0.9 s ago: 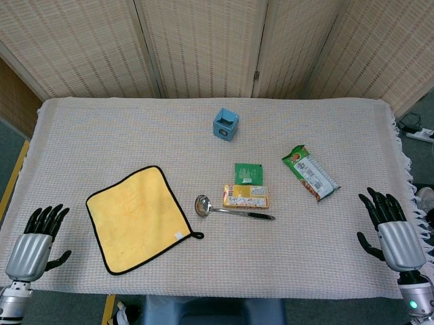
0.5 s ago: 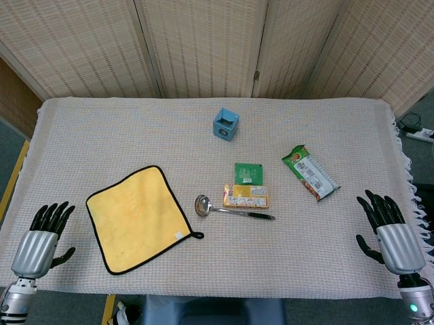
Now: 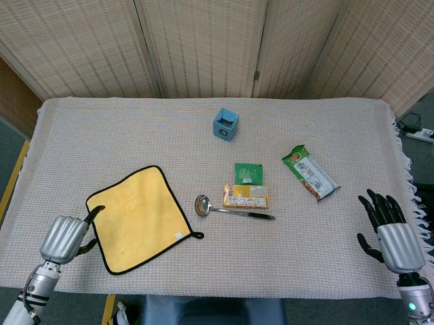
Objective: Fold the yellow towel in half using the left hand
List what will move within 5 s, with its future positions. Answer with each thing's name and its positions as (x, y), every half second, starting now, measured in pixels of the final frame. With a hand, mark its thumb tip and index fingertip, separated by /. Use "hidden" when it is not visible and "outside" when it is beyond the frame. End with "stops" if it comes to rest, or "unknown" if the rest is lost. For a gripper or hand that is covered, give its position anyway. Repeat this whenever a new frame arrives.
yellow towel with dark backing: (138, 219) (138, 219) (138, 219) (138, 219) (138, 219) (138, 219) (139, 220) (140, 220) (138, 224) (135, 230) (133, 235)
left robot hand: (96, 240)/(104, 207) (132, 201)/(136, 191) (134, 177)/(136, 167) (141, 174)/(143, 163) (147, 173)/(149, 162) (150, 174)/(151, 163) (153, 176)/(153, 168) (156, 173)/(154, 167) (155, 194)/(152, 190) (140, 230)/(138, 225) (132, 258)/(131, 252)
right robot hand: (359, 234)/(359, 196) (357, 227)/(357, 190) (368, 225)/(370, 188) (379, 225)/(384, 189) (384, 226)/(390, 189) (383, 228)/(389, 192) (387, 229)/(392, 193) (381, 230)/(387, 193) (370, 233)/(372, 196) (365, 235)/(367, 198) (362, 239)/(362, 201)

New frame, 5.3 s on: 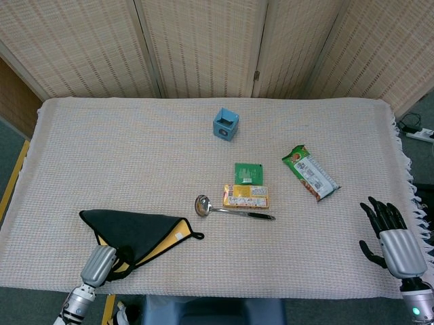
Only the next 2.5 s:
left robot hand: (133, 267)/(132, 260) (124, 271)/(123, 264) (119, 274)/(118, 266) (114, 276)/(113, 268) (109, 275)/(112, 252) (76, 257)/(74, 224)

